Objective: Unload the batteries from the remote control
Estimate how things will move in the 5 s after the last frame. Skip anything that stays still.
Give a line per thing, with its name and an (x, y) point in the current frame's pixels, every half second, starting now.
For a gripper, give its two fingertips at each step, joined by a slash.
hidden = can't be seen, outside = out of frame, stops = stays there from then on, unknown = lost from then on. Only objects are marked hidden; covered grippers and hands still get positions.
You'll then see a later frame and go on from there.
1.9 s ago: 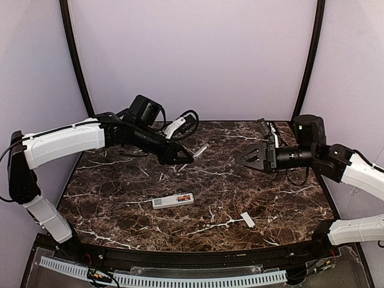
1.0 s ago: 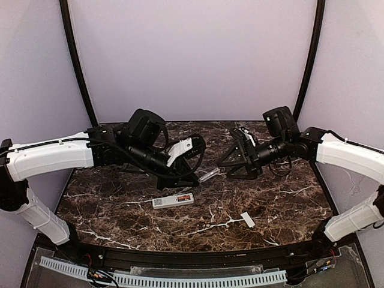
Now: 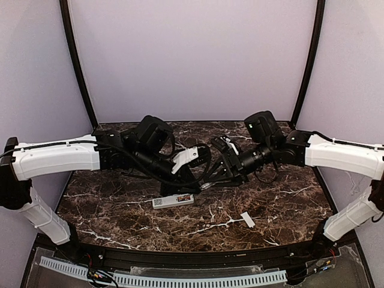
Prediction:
clear-handled screwdriver: (202, 188) (205, 187) (210, 179) (211, 177) (212, 178) (211, 177) (211, 176) (210, 177) (209, 179) (208, 180) (207, 183)
robot's left gripper: (199, 189)/(199, 192) (199, 190)/(199, 193) (193, 174)/(196, 193) (194, 175)/(196, 184) (194, 174)/(196, 185) (196, 180)/(197, 185) (197, 182)/(197, 184) (197, 183)/(197, 185) (197, 184)/(197, 186) stops
robot's right gripper: (205, 180)/(209, 185) (206, 185)/(208, 186) (210, 177)/(212, 178) (213, 174)/(214, 175) (212, 176)/(214, 177) (212, 175)/(213, 176) (211, 173)/(216, 179) (209, 176)/(214, 183) (206, 178)/(211, 183) (205, 180)/(209, 184) (204, 182)/(207, 185)

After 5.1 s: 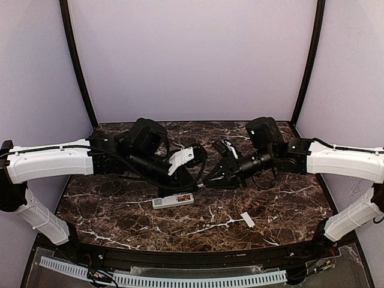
clear-handled screwdriver: (207, 183) (207, 183) (215, 186) (225, 189) (236, 191) (248, 192) (252, 193) (256, 195) (263, 198) (264, 198) (261, 196)
white remote control with batteries: (173, 200) (173, 200) (173, 200) (173, 200) (173, 200) (173, 200) (182, 204) (194, 209) (203, 218) stops
robot's left gripper: (197, 188)/(197, 189) (196, 184)/(198, 195) (181, 169)/(185, 200) (166, 176)/(172, 202) (161, 183)/(169, 204) (165, 185)/(170, 206) (170, 195)/(172, 206) (185, 200)/(186, 209) (200, 216)/(202, 225) (202, 214)/(206, 233) (189, 198)/(198, 223)
robot's right gripper: (204, 183)/(206, 185) (204, 183)/(205, 185) (215, 185)/(217, 186) (225, 188)/(227, 188) (237, 190)/(239, 190) (246, 191)/(247, 191) (247, 192)/(249, 192) (250, 194)/(252, 194) (260, 197)/(262, 197) (261, 197)/(263, 197) (258, 196)/(260, 196)

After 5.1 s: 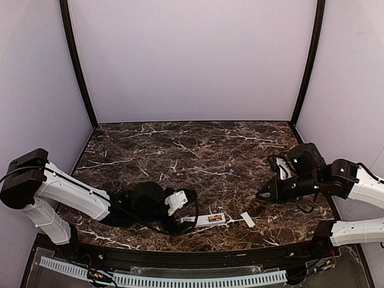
clear-handled screwdriver: (260, 196) (254, 194) (254, 193) (251, 194) (251, 194) (250, 186) (248, 176) (243, 171) (236, 170) (230, 170) (227, 170)
white remote control with batteries: (203, 221) (203, 221) (203, 221) (203, 221) (205, 220) (201, 207) (194, 186) (184, 170) (184, 179) (185, 178) (186, 176)
robot's left gripper: (185, 199)/(195, 224) (182, 211)/(187, 233) (189, 213)/(193, 232) (195, 213)/(198, 229) (199, 217)/(200, 225) (196, 205)/(197, 214) (184, 184)/(188, 195) (171, 166)/(175, 177) (173, 177)/(176, 188) (174, 174)/(177, 185) (175, 173)/(178, 184)
robot's right gripper: (257, 195)/(259, 195) (252, 193)/(254, 193) (251, 192)/(253, 193) (249, 193)/(251, 193) (249, 193)/(251, 193) (249, 187)/(251, 188) (245, 176)/(247, 176) (241, 169)/(243, 169) (233, 170)/(235, 170) (227, 170)/(229, 170) (225, 170)/(227, 170)

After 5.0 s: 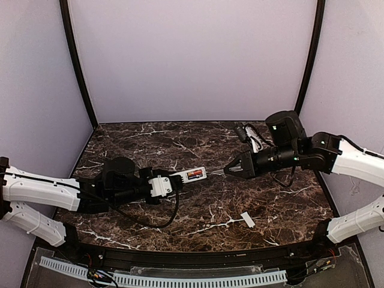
clear-handled screwdriver: (227, 170) (227, 170) (224, 170) (221, 171) (219, 172) (218, 173) (218, 173) (217, 172) (216, 173) (212, 176) (210, 178)
white remote control with batteries: (186, 176) (187, 178) (186, 176) (185, 177) (185, 177) (185, 177) (185, 177) (185, 177) (184, 178) (182, 181) (181, 184)
robot's left gripper: (175, 172)/(178, 184) (175, 174)/(178, 185) (174, 172)/(177, 184) (174, 173)/(176, 185) (173, 174)/(176, 185) (173, 174)/(176, 186) (173, 174)/(176, 186) (173, 174)/(176, 186) (173, 175)/(175, 187) (171, 178)/(174, 189) (170, 180)/(172, 191)
robot's right gripper: (225, 170)/(227, 170) (225, 170)/(227, 170) (221, 171)/(223, 171) (219, 172)/(221, 171) (217, 172)/(219, 172) (217, 173)/(219, 173) (215, 174)/(217, 174) (216, 172)/(219, 171) (215, 173)/(217, 173) (211, 176)/(213, 176) (209, 179)/(211, 178)

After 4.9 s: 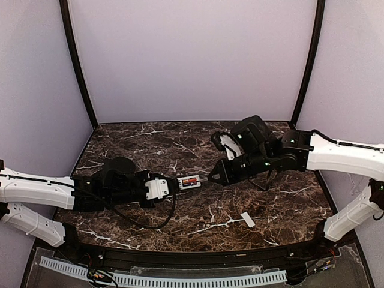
clear-handled screwdriver: (210, 178) (212, 180) (215, 182) (216, 185) (216, 185) (217, 185) (215, 186) (214, 189) (211, 195) stops
white remote control with batteries: (181, 183) (180, 185) (180, 188) (178, 190) (178, 190) (177, 190) (176, 190) (177, 194) (176, 200) stops
robot's left gripper: (170, 179)/(172, 191) (171, 182)/(172, 193) (170, 183)/(172, 195) (169, 185)/(170, 197) (168, 185)/(169, 197) (167, 185)/(169, 197) (167, 185)/(168, 197) (169, 188)/(170, 200) (170, 194)/(170, 205) (171, 196)/(171, 206) (173, 195)/(172, 205)
robot's right gripper: (209, 178)/(211, 178) (210, 182)/(212, 181) (213, 183)/(214, 183) (213, 186)/(214, 186) (213, 186)/(214, 186) (213, 186)/(214, 187) (212, 186)/(213, 186) (212, 190)/(213, 190) (208, 196)/(209, 196) stops

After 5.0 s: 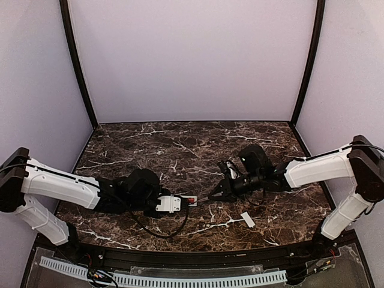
clear-handled screwdriver: (211, 197) (206, 192) (200, 183) (208, 190) (209, 196) (210, 199) (210, 201) (209, 202) (209, 202) (209, 202) (214, 199)
robot's right gripper: (208, 197)/(209, 198) (209, 197)/(210, 198) (195, 178)/(196, 179) (209, 186)/(211, 187) (207, 197)/(209, 197) (209, 199)/(212, 199) (209, 200)/(211, 200) (209, 201)/(212, 201) (210, 201)/(212, 200) (210, 200)/(212, 200) (214, 198)/(217, 198)

